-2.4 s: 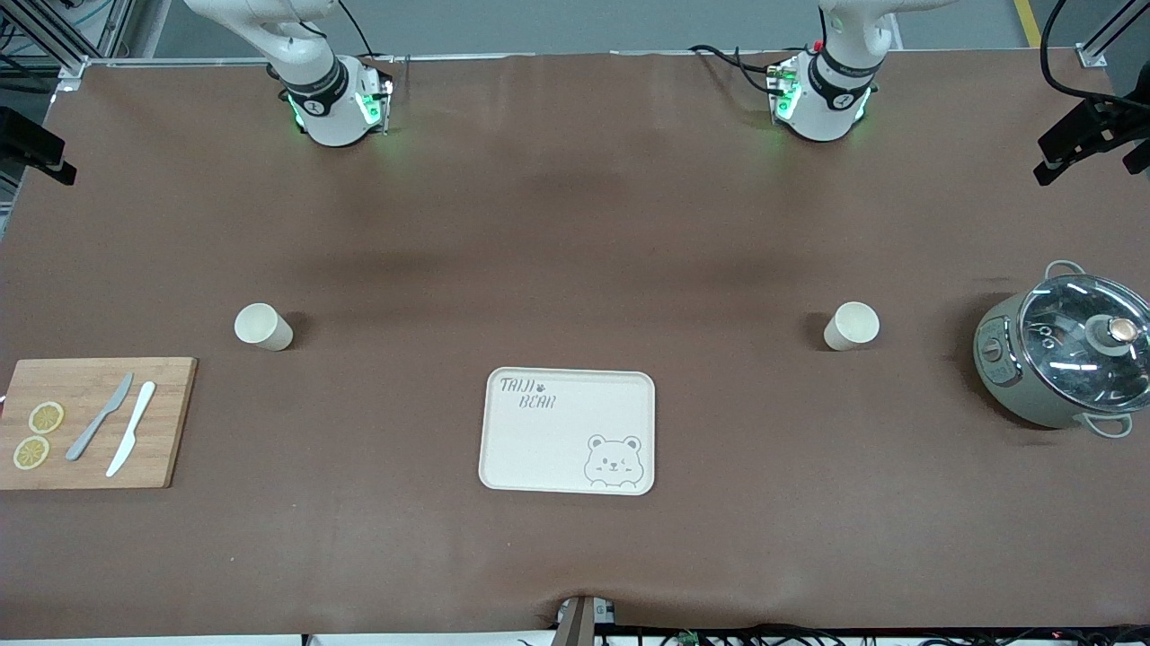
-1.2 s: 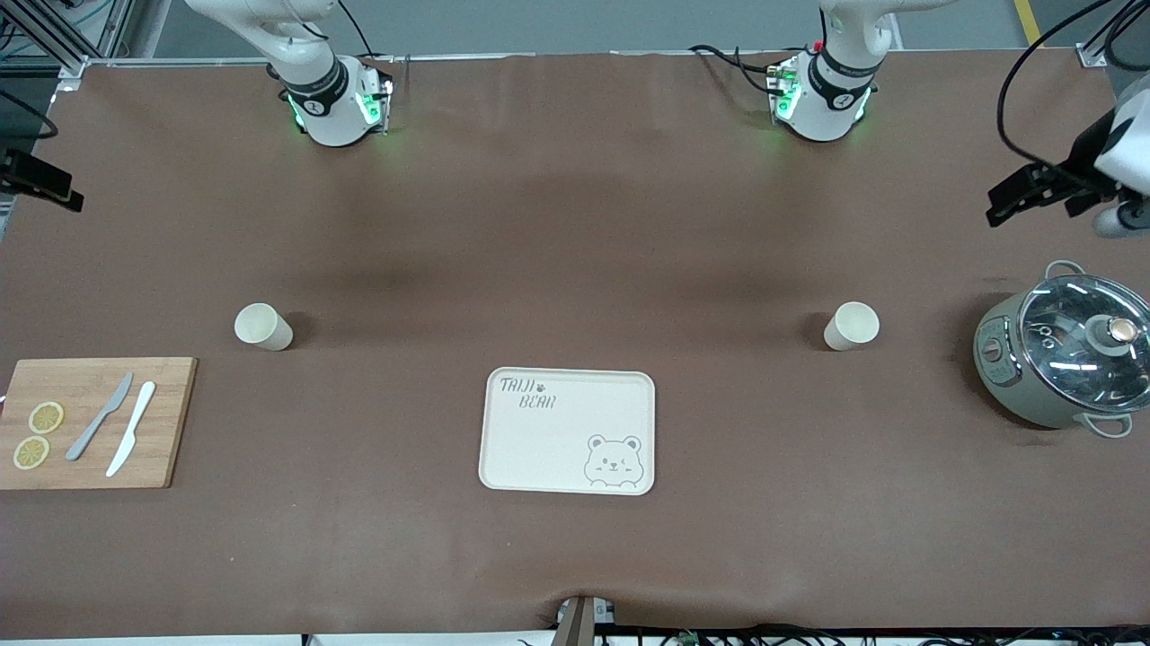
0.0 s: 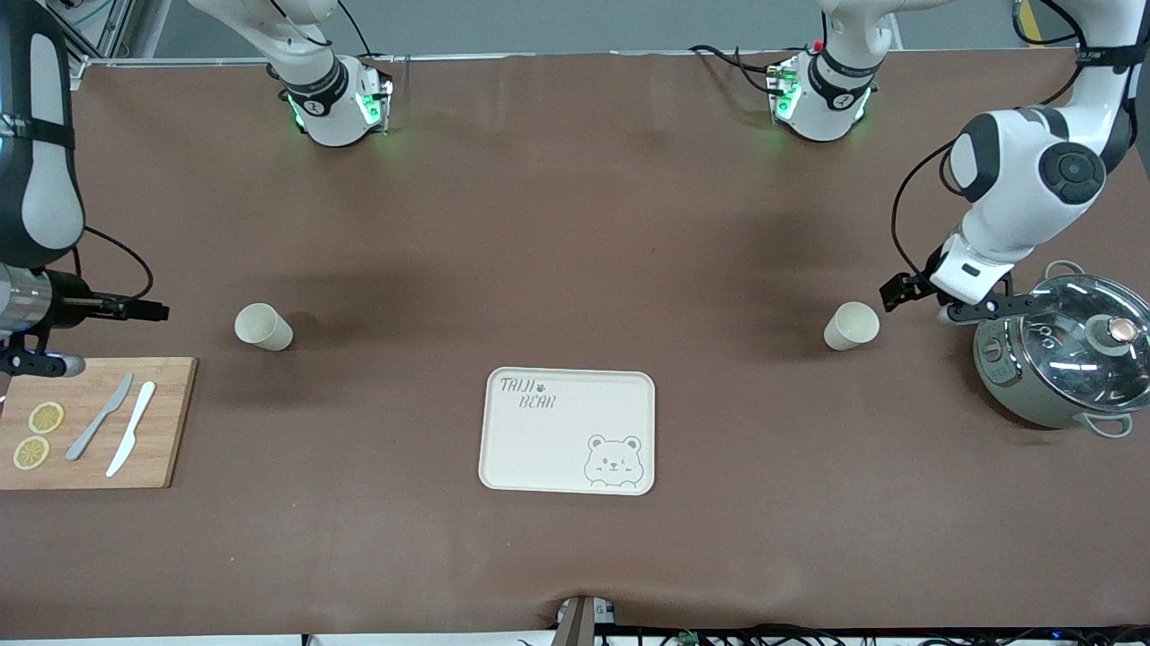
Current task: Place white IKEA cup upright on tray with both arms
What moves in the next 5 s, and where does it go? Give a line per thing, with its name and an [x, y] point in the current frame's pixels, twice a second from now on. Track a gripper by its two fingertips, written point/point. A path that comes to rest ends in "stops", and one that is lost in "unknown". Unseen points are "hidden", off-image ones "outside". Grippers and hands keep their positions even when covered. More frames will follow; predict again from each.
white cup: [262, 327] [262, 327] [262, 327] [265, 327] [276, 324] [310, 332] [370, 349] [439, 368] [500, 386] [502, 392] [505, 398]
white cup: [852, 325] [852, 325] [852, 325] [852, 325] [848, 325] [850, 335] [813, 361] [757, 392] [703, 420] [677, 418] [650, 416]
robot's left gripper: [893, 304]/[943, 297] [879, 317]/[920, 312] [877, 317]/[904, 314] [875, 317]/[892, 315] [873, 317]/[875, 317] [877, 325]/[879, 324] [864, 355]/[866, 354] [803, 394]/[805, 393] [725, 411]/[726, 410] [688, 415]/[690, 414] [668, 408]/[669, 407]
robot's right gripper: [108, 307]/[163, 313] [162, 317]/[209, 324] [195, 323]/[233, 329] [229, 326]/[247, 329] [252, 323]/[254, 323] [284, 325]/[285, 325] [352, 329]/[353, 329] [424, 339]/[425, 340] [490, 377]/[490, 378] [490, 390]/[491, 391] [490, 387]/[494, 391]

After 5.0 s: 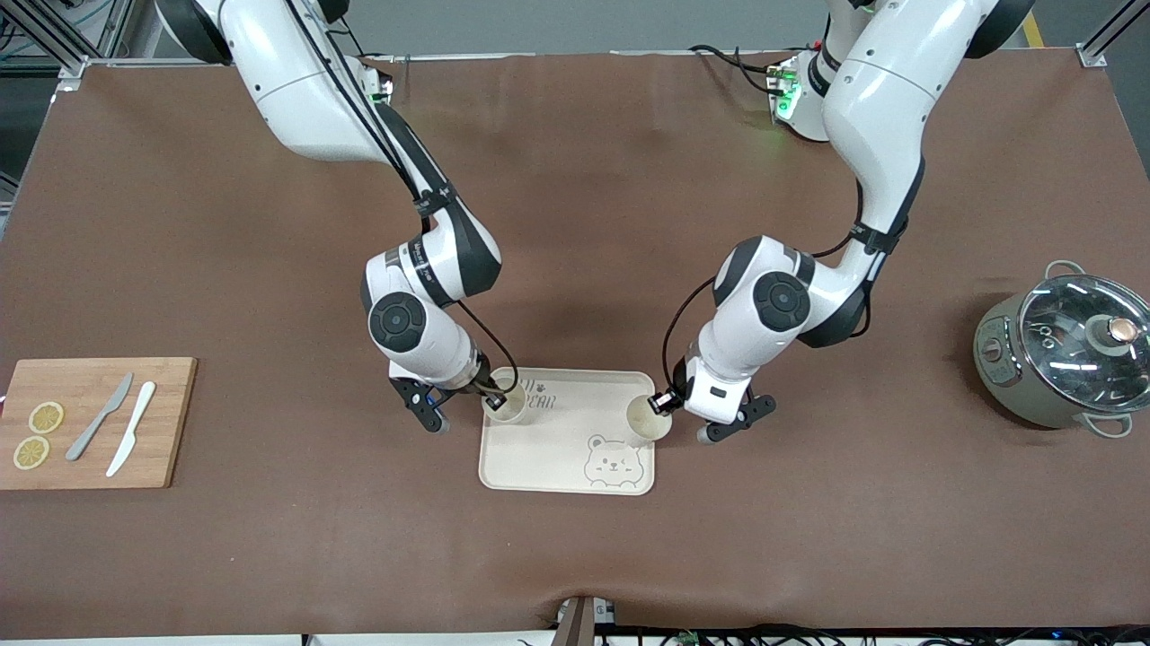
robot's left gripper: [667, 407]/[669, 407] [654, 399]/[655, 398] [651, 422]/[679, 408] [696, 452]/[739, 427] [792, 447]/[839, 420] [938, 412]/[996, 392] [1074, 360]/[1146, 346] [1118, 318]/outside [1130, 278]/outside [1105, 229]/outside [1072, 210]/outside
robot's right gripper: [490, 386]/[495, 392] [481, 366]/[511, 396] [415, 333]/[455, 372] [294, 301]/[344, 329] [176, 267]/[234, 276] [20, 247]/[90, 243] [22, 206]/[94, 203] [41, 195]/[114, 191] [26, 192]/[102, 189] stops

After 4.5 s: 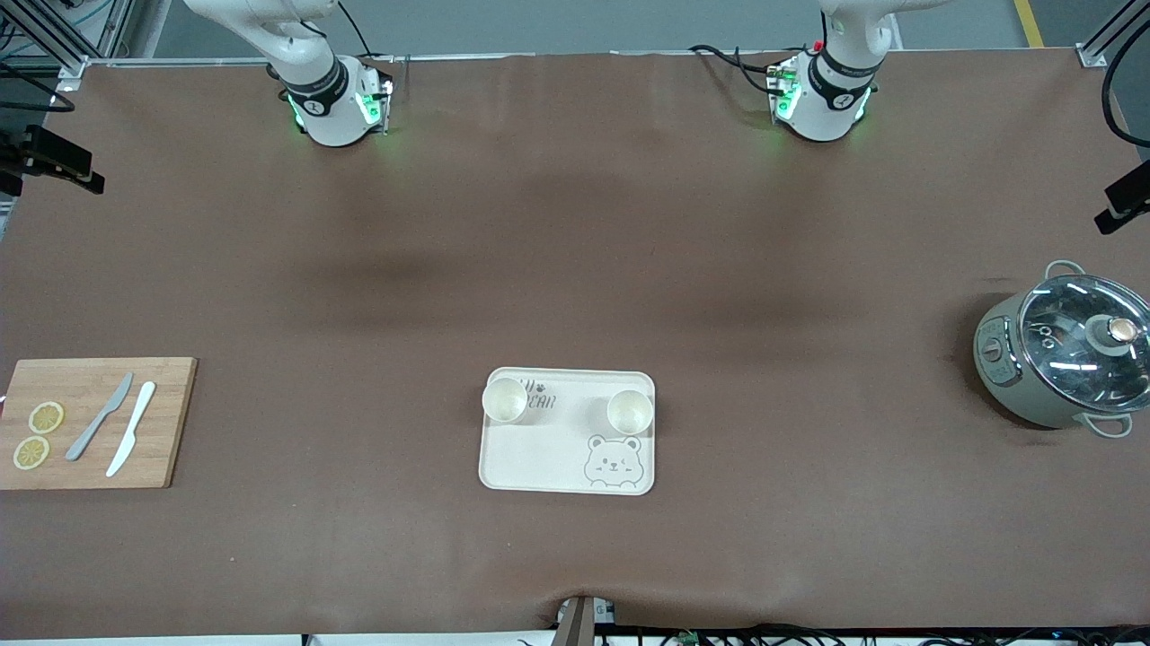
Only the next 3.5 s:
robot's left gripper: [1103, 228]/outside [1072, 210]/outside [1077, 214]/outside [1059, 215]/[1145, 210] [1022, 220]/[1107, 219] [1018, 223]/[1102, 222] stops

